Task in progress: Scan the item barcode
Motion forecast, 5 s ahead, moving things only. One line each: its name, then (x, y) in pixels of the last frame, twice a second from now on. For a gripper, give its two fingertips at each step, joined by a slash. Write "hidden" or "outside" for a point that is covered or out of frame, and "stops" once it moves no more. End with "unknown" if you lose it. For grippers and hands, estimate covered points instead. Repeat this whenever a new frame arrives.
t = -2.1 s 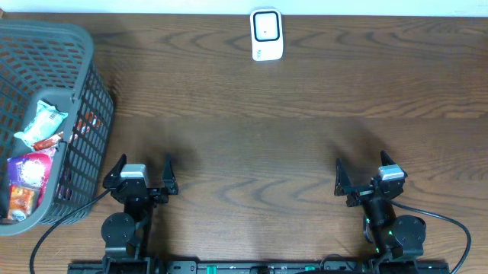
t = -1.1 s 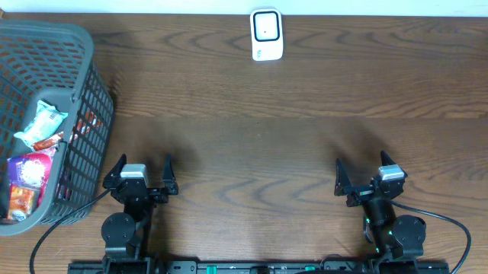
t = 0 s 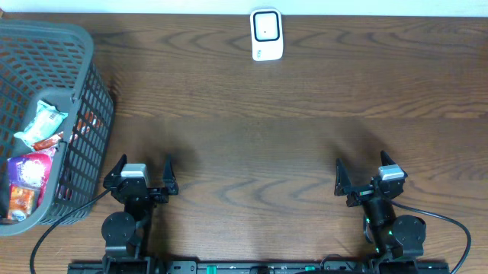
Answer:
pink and purple packet: (38, 175) (38, 175) (38, 175) hidden (38, 175) (38, 175) (38, 175) (35, 170) (35, 170) (36, 169) (37, 165)
robot's left gripper: (127, 155)/(168, 156) (185, 161)/(210, 178) (151, 148)/(183, 193) outside outside outside/(25, 129) (26, 182)/(49, 153) (41, 178)/(52, 162) (46, 171)/(49, 168) (40, 180)/(64, 152) (57, 175)/(60, 173)

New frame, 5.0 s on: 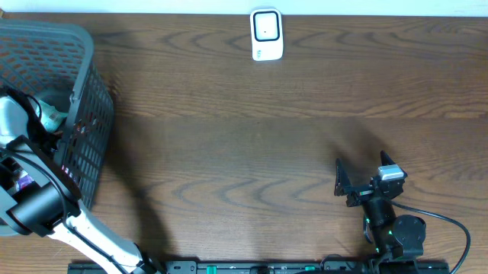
pink and purple packet: (38, 167) (49, 122) (154, 44) (255, 108) (271, 124) (281, 134) stops
red-brown snack bar: (69, 132) (69, 134) hidden (69, 134) (69, 134) (69, 134) (69, 134) (69, 134) (68, 133) (65, 106) (127, 79)
robot's left gripper: (58, 176)/(61, 174) outside (162, 37)/(168, 34) (270, 108)/(279, 112) (238, 84)/(273, 100) (6, 63)/(50, 27) (9, 154)/(32, 120) (52, 146)/(69, 115) (70, 143)/(78, 132) (44, 91)/(45, 90) (129, 41)/(130, 40)

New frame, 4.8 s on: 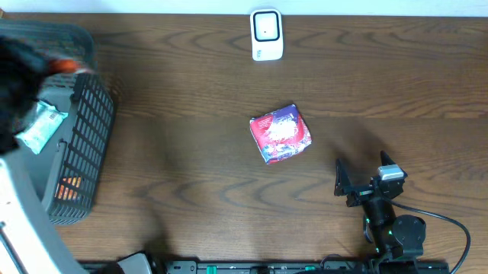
red-brown snack bar: (61, 67) (227, 97) (243, 138) (238, 133) stops
small orange pack: (67, 189) (67, 189) (67, 189) hidden (67, 189) (67, 189) (67, 189) (72, 180) (54, 123) (109, 61) (236, 102)
robot's left gripper: (42, 55)/(43, 53) (229, 79)/(230, 79) (237, 128)/(251, 132) (196, 89)/(223, 90) outside/(23, 63) (15, 177)/(33, 140) (47, 196)/(64, 162) (67, 180)/(68, 178) (17, 99)/(18, 97) (122, 38)/(125, 38) (242, 88)/(244, 89)

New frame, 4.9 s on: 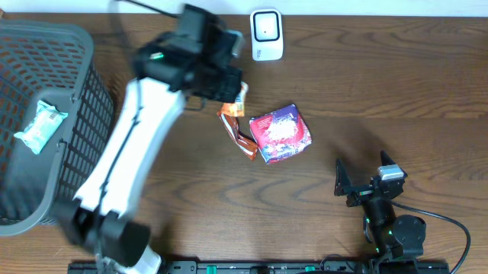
small orange pack: (235, 100) (242, 110) (245, 109) stops
mint green packet: (41, 127) (41, 127) (41, 127) (41, 127) (41, 127) (41, 127) (41, 127) (44, 129) (49, 132) (58, 137) (67, 131)
robot's left gripper: (236, 86)/(238, 86) (245, 98)/(249, 99) (229, 86)/(251, 89) (37, 17)/outside outside/(16, 86) (11, 130)/(21, 92) (27, 134)/(36, 100) (38, 136)/(45, 114) (46, 152)/(56, 132) (61, 147)/(62, 146) outside

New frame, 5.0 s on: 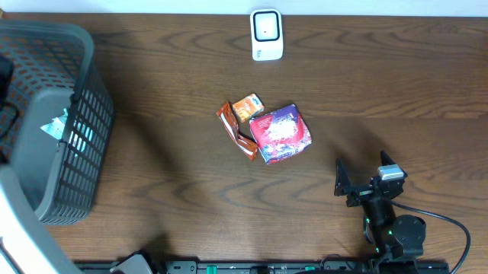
mint green packet: (67, 131) (67, 131) (67, 131) (68, 135) (43, 126) (124, 122) (205, 117) (238, 119) stops
robot's left gripper: outside (12, 127)/(36, 92) (47, 146)/(71, 121) (66, 141)/(70, 137) (25, 116)/(28, 113) (76, 32)/(78, 28) (221, 85)/(225, 85) (231, 113)/(254, 114) (195, 105)/(224, 102) (142, 102)/(182, 88) (142, 102)/(182, 88)

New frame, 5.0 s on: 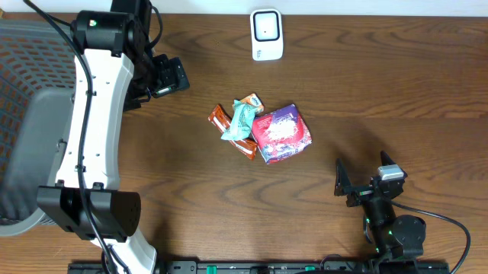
pink and purple packet: (281, 134) (281, 134) (281, 134) (281, 134) (281, 134) (281, 134) (281, 134) (280, 134) (304, 126) (352, 129) (357, 136)
robot's right gripper: (338, 160)/(378, 152) (338, 160)/(378, 152) (338, 160)/(378, 152) (322, 176)/(339, 157) (334, 156)/(359, 150) (314, 120)/(344, 122) (292, 122)/(317, 120) (284, 139)/(305, 136) (295, 142)/(296, 142) (371, 130)/(374, 130) (365, 140)/(369, 140)

